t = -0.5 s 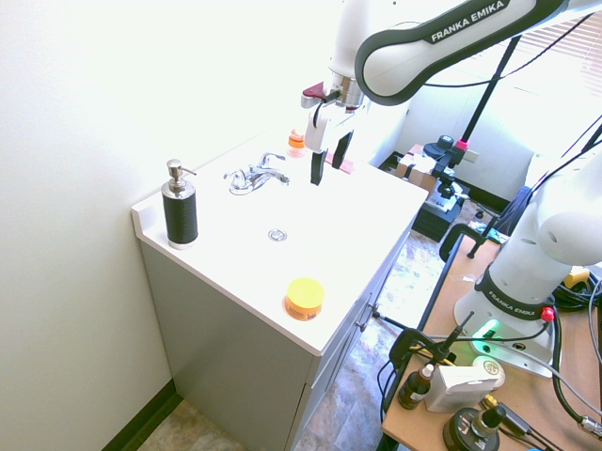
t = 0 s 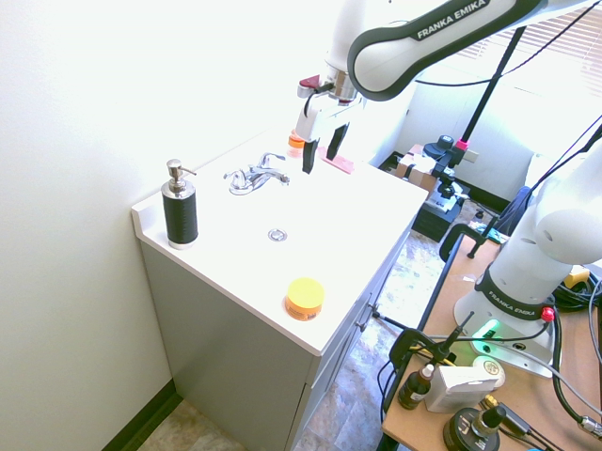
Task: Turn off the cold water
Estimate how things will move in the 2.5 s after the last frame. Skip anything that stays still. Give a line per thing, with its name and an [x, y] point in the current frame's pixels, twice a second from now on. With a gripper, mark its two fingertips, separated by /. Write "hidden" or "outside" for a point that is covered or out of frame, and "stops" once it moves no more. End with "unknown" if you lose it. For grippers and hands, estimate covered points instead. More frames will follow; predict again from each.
robot gripper: [308, 173]/[329, 159] [285, 159]/[308, 145] [280, 154]/[304, 140] [285, 155]/[307, 140] [281, 152]/[304, 136] [277, 148]/[301, 135]

